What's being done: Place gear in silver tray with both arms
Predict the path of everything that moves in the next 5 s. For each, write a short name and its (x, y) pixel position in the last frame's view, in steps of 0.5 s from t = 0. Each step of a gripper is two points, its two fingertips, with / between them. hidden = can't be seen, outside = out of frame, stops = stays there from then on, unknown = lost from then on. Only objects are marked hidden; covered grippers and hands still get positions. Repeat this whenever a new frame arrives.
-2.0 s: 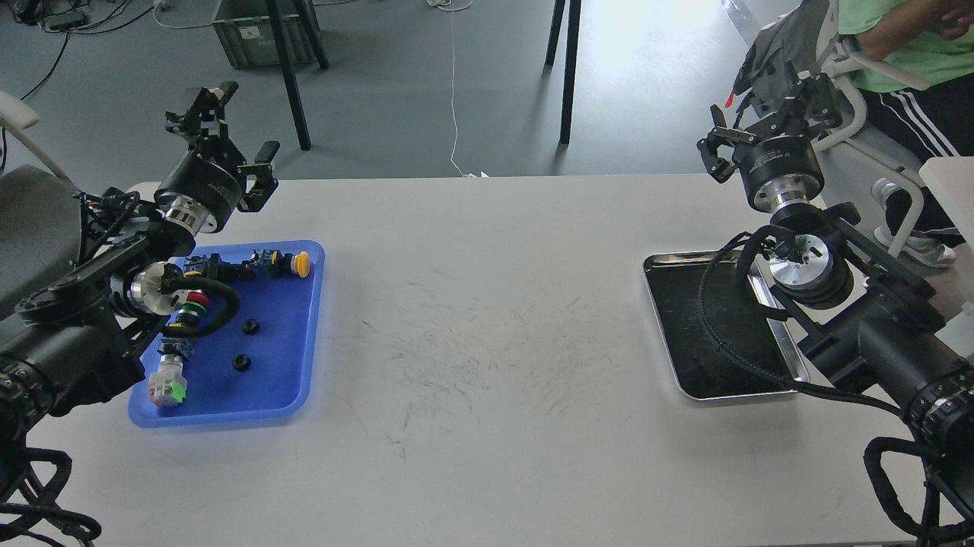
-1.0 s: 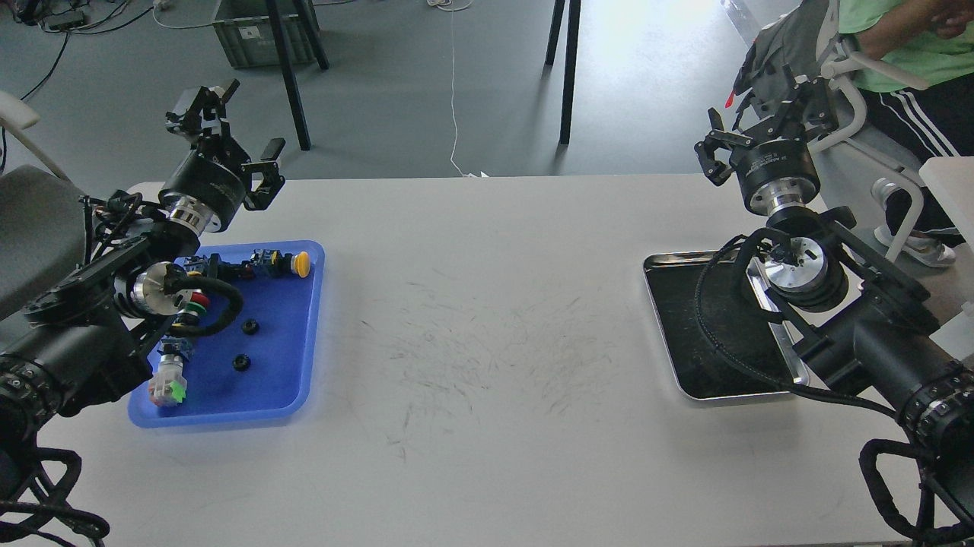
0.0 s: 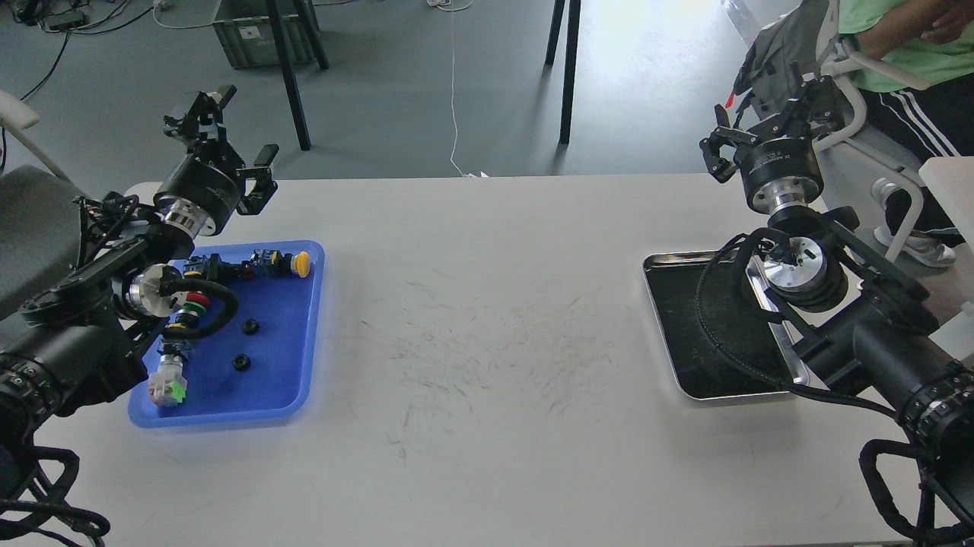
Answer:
robot's left gripper: (229, 92)/(271, 145) (244, 92)/(287, 146) (245, 105)/(281, 159) (242, 100)/(281, 153) (232, 101)/(271, 154) (227, 99)/(268, 151) (166, 105)/(213, 154) (245, 101)/(290, 153) (204, 100)/(250, 152) (222, 109)/(264, 162) (251, 106)/(261, 165)
robot's right gripper: (795, 67)/(724, 105) (796, 69)/(726, 107) (795, 71)/(725, 109) (794, 73)/(725, 111) (793, 74)/(724, 112) (794, 75)/(724, 113) (792, 81)/(724, 118) (790, 84)/(722, 121) stops

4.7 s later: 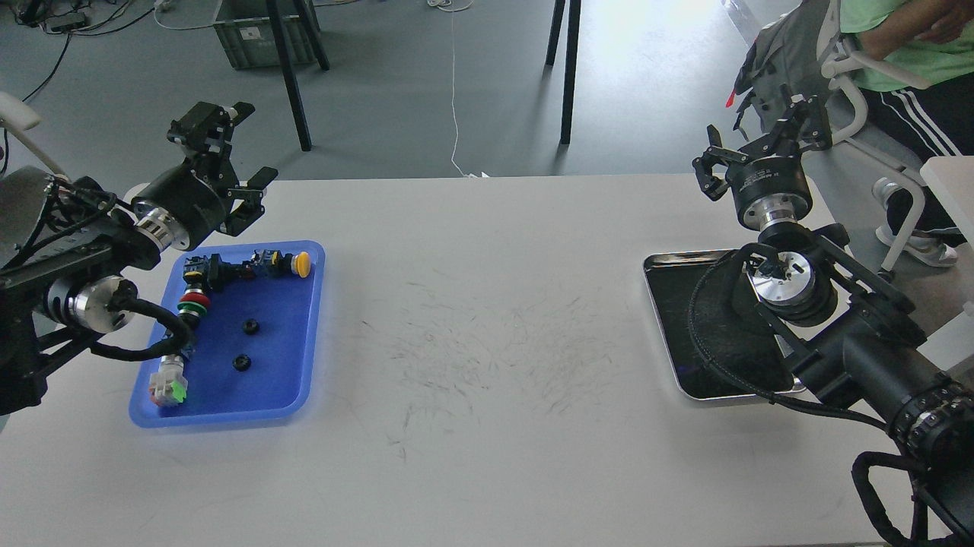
robot's left gripper: (247, 111)/(272, 170) (268, 114)/(266, 165) (279, 148)/(258, 188) (278, 175)/(248, 205) (257, 249)/(211, 242) (254, 289)/(214, 267) (271, 331)/(239, 308) (279, 334)/(249, 312) (271, 332)/(243, 313) (266, 331)/(247, 317) (264, 325)/(250, 315)

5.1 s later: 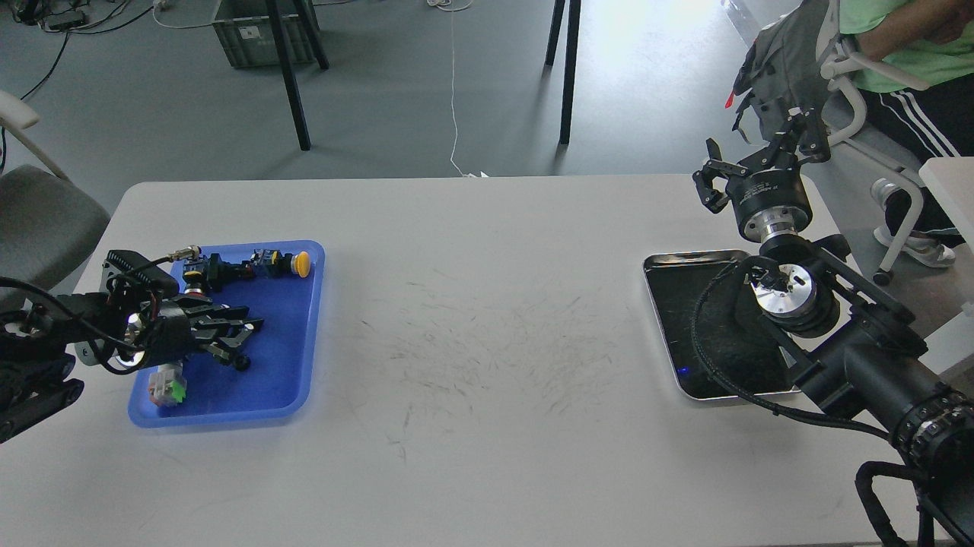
small black gear: (253, 324) (250, 329) (282, 285) (403, 267) (522, 314) (544, 341) (538, 347) stops
robot's left gripper: (262, 324)/(249, 314) (256, 336)/(245, 329) (276, 286)/(267, 280) (417, 255)/(409, 247) (556, 339)/(548, 328) (548, 348)/(540, 337) (558, 342)/(542, 324) (488, 204)/(462, 194) (342, 128)/(309, 142) (246, 105)/(227, 143) (240, 107)/(231, 156)
robot's right gripper: (781, 102)/(715, 139) (776, 108)/(712, 145) (775, 107)/(711, 144) (778, 98)/(713, 136) (781, 90)/(719, 132) (780, 93)/(718, 135) (780, 91)/(718, 133) (723, 83)/(679, 137) (624, 86)/(620, 141) (545, 154)/(571, 179) (541, 257)/(583, 240)

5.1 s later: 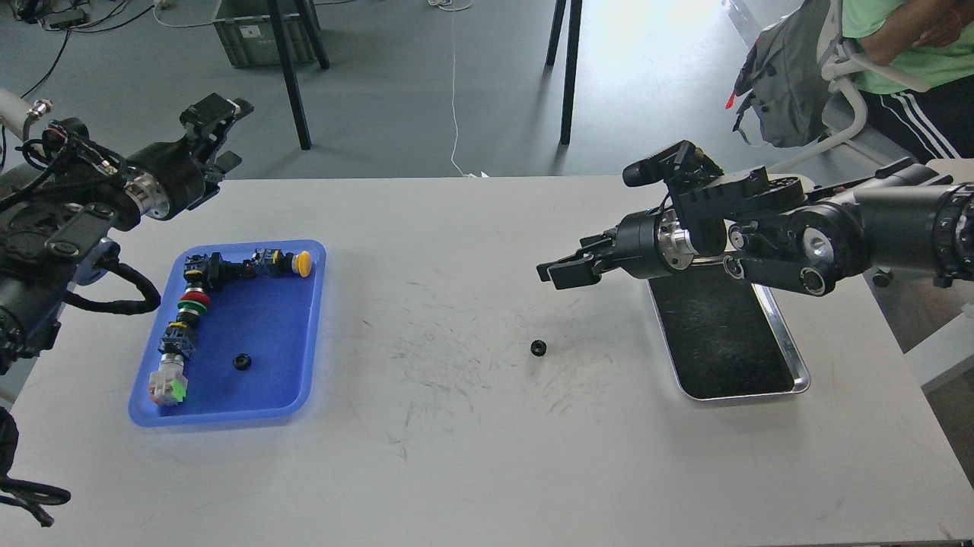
small black gear: (537, 348) (537, 348) (537, 348) (537, 348) hidden hidden (537, 348) (537, 348) (537, 348) (536, 348) (551, 318)
robot's left gripper: (246, 106)/(238, 156) (218, 80)/(223, 136) (198, 61)/(216, 120) (188, 64)/(208, 123) (182, 73)/(202, 132) (174, 72)/(195, 131) (162, 70)/(184, 129) (154, 69)/(178, 128) (133, 63)/(159, 123) (117, 65)/(144, 126) (114, 73)/(140, 133)
robot's right gripper: (545, 276)/(585, 251) (546, 308)/(578, 268) (534, 329)/(561, 284) (551, 332)/(578, 287) (516, 330)/(544, 287) (522, 354)/(547, 310) (534, 367)/(555, 322) (531, 364)/(549, 325) (531, 368)/(547, 334) (532, 358)/(541, 340) (535, 350)/(535, 349)

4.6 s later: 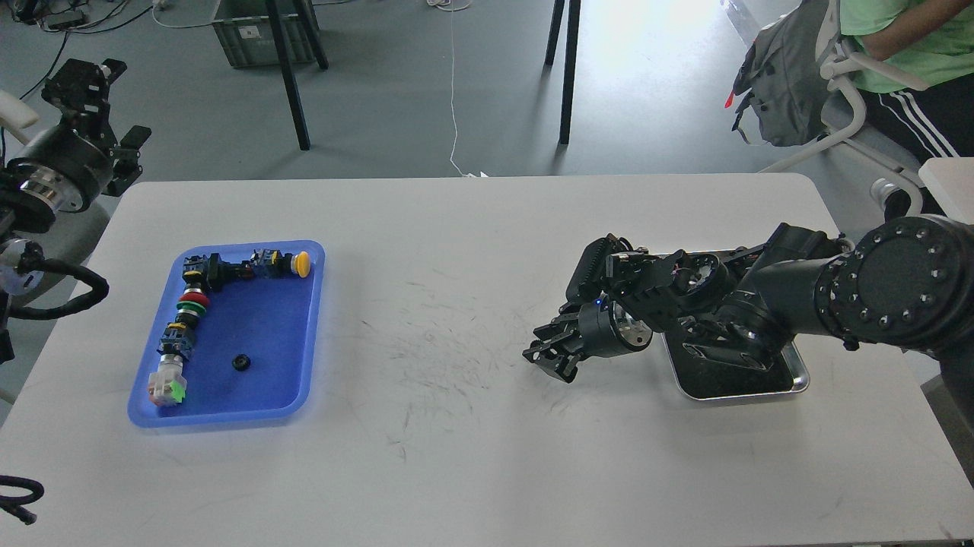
small black gear: (536, 348) (556, 309) (576, 270) (632, 252) (677, 273) (702, 289) (699, 303) stops
robot's left gripper: (114, 67)/(141, 127) (115, 73)/(141, 133) (125, 80)/(151, 139) (148, 97)/(171, 154) (148, 103)/(171, 160) (148, 107)/(171, 164) (138, 106)/(162, 163) (117, 98)/(153, 154) (160, 114)/(198, 167) (139, 106)/(185, 158) (191, 130)/(219, 183)
robot's right gripper: (533, 357)/(539, 342) (534, 341)/(534, 341) (537, 273)/(537, 272) (646, 254)/(646, 253) (692, 276)/(693, 275) (702, 290)/(711, 277) (693, 292)/(717, 259) (630, 223)/(667, 195) (599, 116)/(641, 113) (604, 71)/(636, 93) (608, 50)/(630, 84)

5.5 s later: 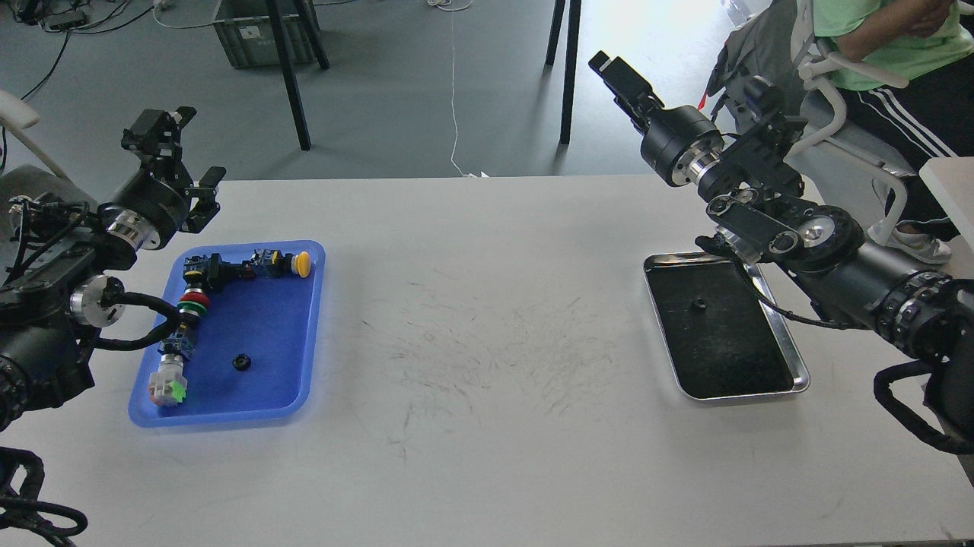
robot's left gripper: (192, 112)/(223, 167) (353, 134)/(357, 188) (340, 206)/(325, 245) (286, 244)/(261, 273) (262, 286)/(223, 293) (274, 323)/(234, 323) (272, 360)/(236, 339) (263, 370)/(227, 349) (262, 370)/(235, 354) (256, 374)/(237, 363) (249, 373)/(237, 366)
robot's right gripper: (595, 62)/(618, 96) (597, 70)/(619, 104) (601, 72)/(622, 108) (601, 75)/(623, 110) (602, 76)/(624, 111) (644, 72)/(651, 118) (665, 69)/(662, 118) stops

